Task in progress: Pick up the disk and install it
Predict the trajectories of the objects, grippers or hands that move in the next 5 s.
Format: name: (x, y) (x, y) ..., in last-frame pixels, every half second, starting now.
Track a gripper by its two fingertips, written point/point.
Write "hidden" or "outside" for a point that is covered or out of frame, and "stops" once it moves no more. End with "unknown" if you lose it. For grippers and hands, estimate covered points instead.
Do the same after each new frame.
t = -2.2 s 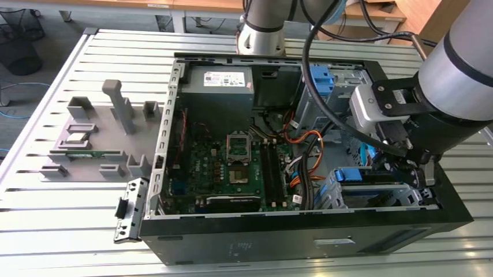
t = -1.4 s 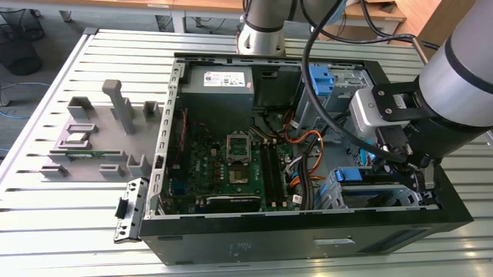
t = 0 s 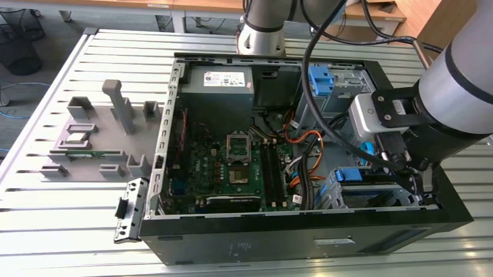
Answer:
gripper: (382, 164)/(383, 167) (382, 164)/(383, 168) (382, 164)/(383, 168) (382, 166)/(383, 170) (382, 166)/(383, 170) (382, 166)/(383, 170) (381, 164)/(384, 172) (381, 162)/(385, 174) (383, 159)/(387, 172) (386, 156)/(390, 168) (389, 152)/(393, 165)

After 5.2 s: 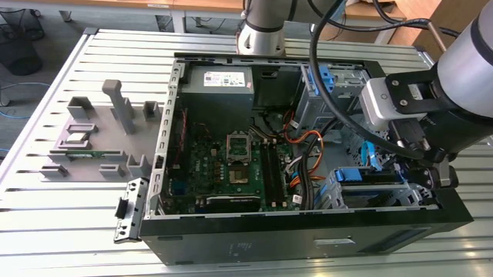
gripper: (389, 152)/(393, 165) (389, 152)/(394, 165) (381, 153)/(385, 166) (371, 154)/(375, 166) (370, 154)/(373, 166) (373, 154)/(376, 166) (377, 156)/(381, 169) (378, 157)/(382, 169) (380, 156)/(384, 168) (383, 155)/(387, 167) (387, 154)/(391, 167)

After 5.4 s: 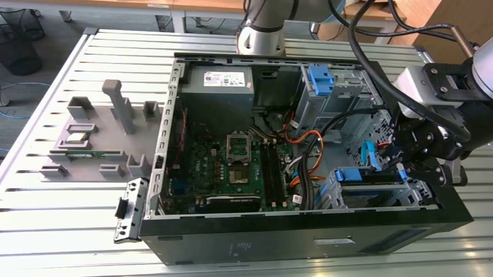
gripper: (389, 154)/(393, 167) (389, 154)/(394, 166) (391, 152)/(395, 164) (391, 151)/(396, 164) (391, 151)/(396, 163) (392, 150)/(396, 162) (392, 148)/(396, 161) (394, 147)/(398, 159) (395, 146)/(399, 158) stops

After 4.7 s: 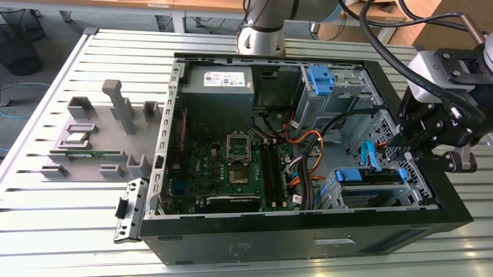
gripper: (396, 145)/(400, 157) (395, 142)/(400, 154) (395, 140)/(400, 151) (397, 138)/(401, 150) (399, 137)/(403, 148) (402, 136)/(406, 147) (404, 136)/(408, 147) (405, 135)/(409, 146) (407, 134)/(412, 146) (411, 134)/(415, 145) (412, 135)/(417, 147)

